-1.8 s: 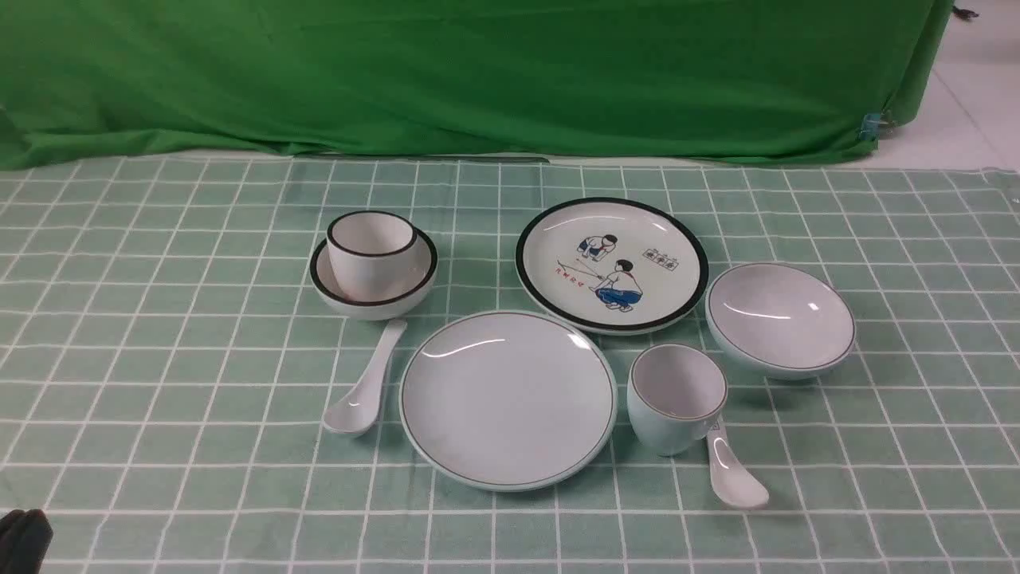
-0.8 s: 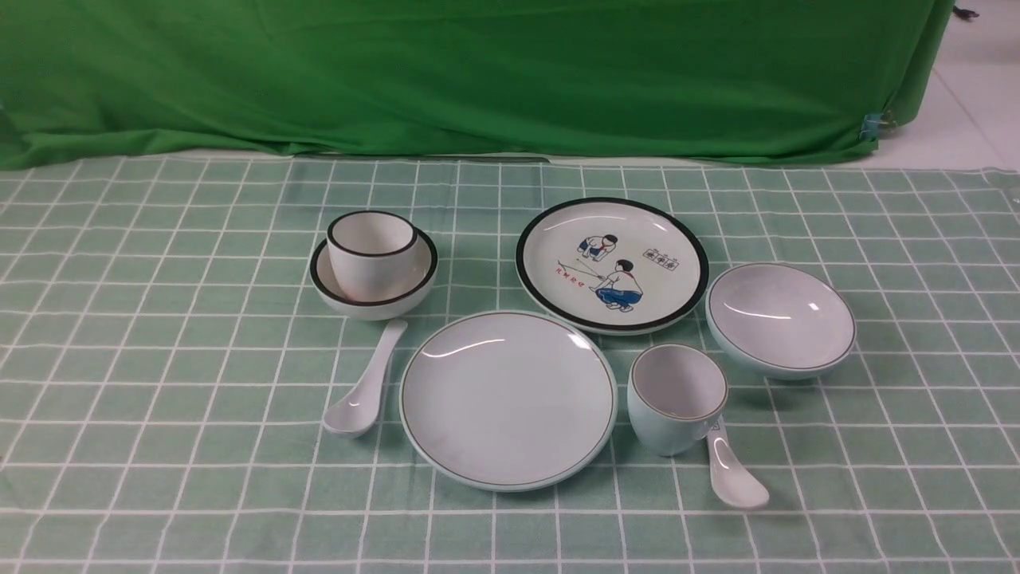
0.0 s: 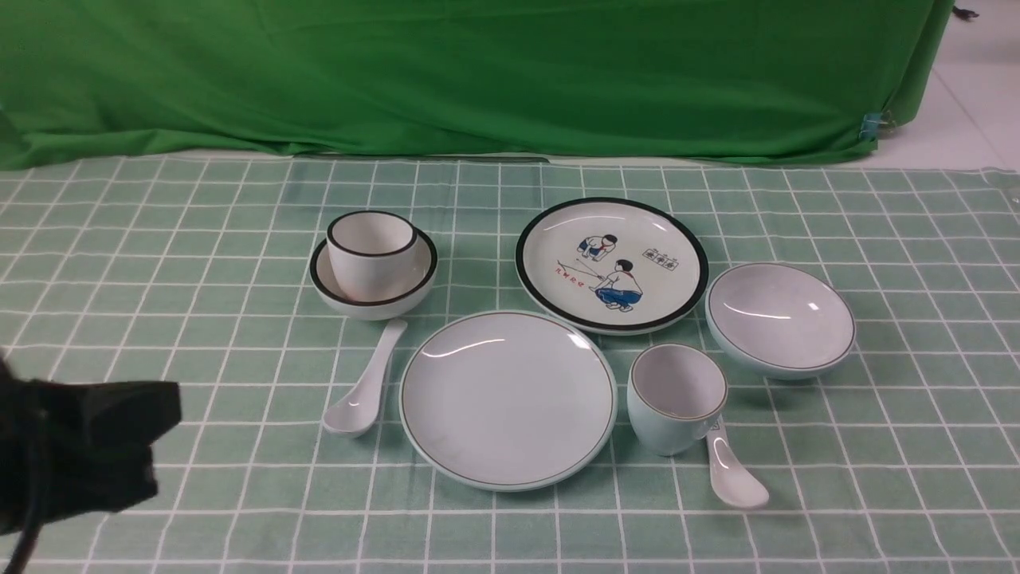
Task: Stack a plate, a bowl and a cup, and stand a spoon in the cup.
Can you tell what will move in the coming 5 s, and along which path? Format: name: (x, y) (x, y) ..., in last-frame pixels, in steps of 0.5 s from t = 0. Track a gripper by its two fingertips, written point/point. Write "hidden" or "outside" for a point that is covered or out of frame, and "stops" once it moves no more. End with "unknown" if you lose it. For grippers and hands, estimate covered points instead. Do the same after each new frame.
pale blue bowl: (779, 320) (779, 320) (779, 320) (779, 320) (779, 320) (784, 318) (776, 286) (625, 309) (525, 353) (516, 374) (508, 383)
robot's left gripper: (190, 396)/(192, 397) (306, 428)/(307, 429) (308, 409)/(310, 410) (267, 384)/(269, 386) (178, 465)/(180, 467) (179, 467)/(180, 470) (193, 539)/(194, 542) (180, 515)/(182, 518) stops
robot's right gripper: outside outside outside (822, 378)/(844, 364) (750, 353)/(780, 328) (733, 373)/(758, 348) (750, 335)/(756, 329) (519, 333)/(525, 323) (479, 412)/(484, 403) (474, 421)/(488, 396) (480, 432)/(513, 378)

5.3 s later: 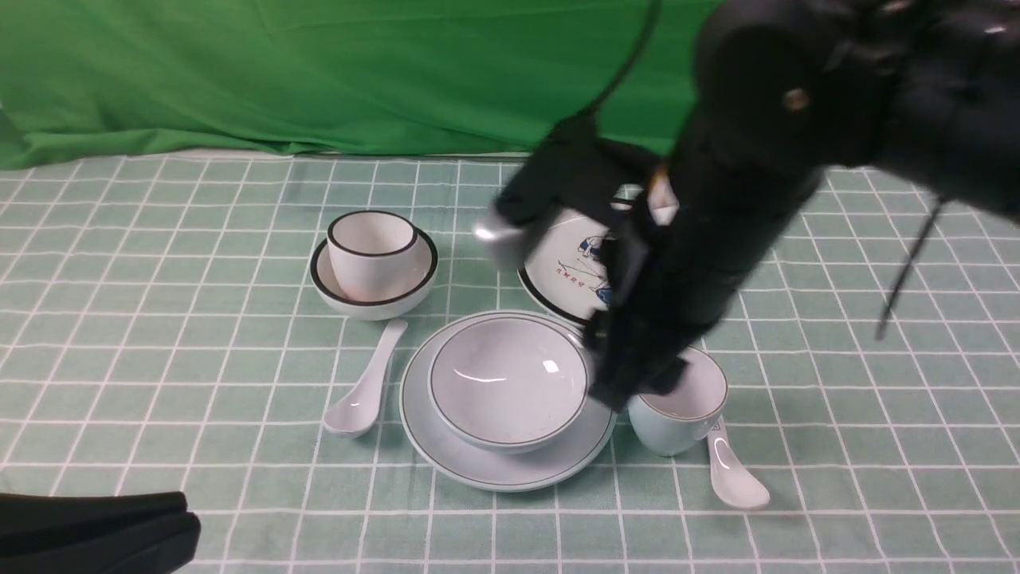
pale blue cup: (677, 399) (677, 399) (677, 399) (623, 316) (535, 360) (510, 370) stops
robot's left gripper: (177, 525)/(179, 528) (177, 527)/(179, 530) (182, 559)/(184, 562) (183, 565)/(185, 569) (181, 548)/(183, 551) (181, 548)/(183, 551) (262, 510)/(264, 512) (380, 437)/(380, 437) (357, 352)/(372, 357) (359, 334)/(400, 351) (369, 353)/(401, 367)
robot's right gripper: (607, 387)/(637, 336) (633, 432)/(663, 391) (637, 442)/(656, 418) (576, 353)/(583, 344) (498, 402)/(505, 394) (483, 414)/(502, 388) (530, 317)/(561, 276) (809, 386)/(832, 353) (936, 460)/(962, 421) (942, 460)/(971, 424) (942, 459)/(971, 424)

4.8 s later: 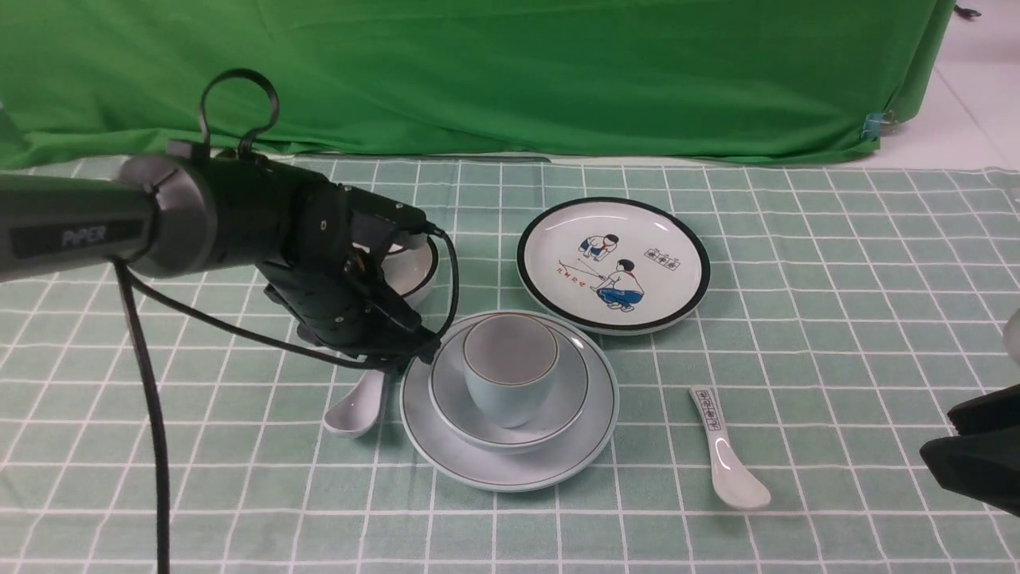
plain white spoon: (365, 383) (354, 383) (322, 389) (434, 281) (507, 232) (520, 270) (528, 300) (528, 316) stops
robot's left gripper: (365, 346)/(401, 362) (383, 357)/(394, 362) (356, 362)/(368, 366) (410, 242)/(425, 249) (526, 188)/(541, 197) (541, 245)/(554, 253) (539, 264)/(552, 272) (524, 262)/(556, 282) (376, 231)/(377, 232) (96, 394)/(97, 395) (136, 453)/(138, 454)
robot's right gripper: (942, 459)/(971, 424) (946, 465)/(975, 429) (953, 474)/(981, 438) (924, 429)/(953, 394) (916, 416)/(947, 384) (917, 418)/(949, 387) (917, 418)/(949, 388) (924, 428)/(956, 398) (975, 395)/(1000, 372) outside outside

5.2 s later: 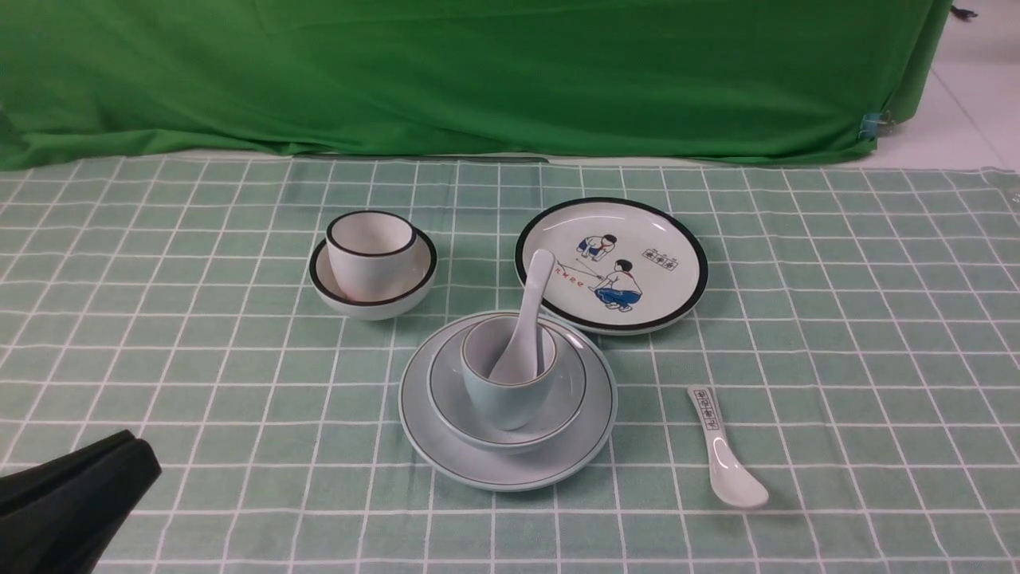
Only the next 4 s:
robot's left gripper: (136, 453)/(138, 454) (136, 453)/(138, 454) (136, 454)/(138, 455) (138, 456)/(140, 457) (89, 446)/(92, 447) (29, 533)/(32, 533) stops

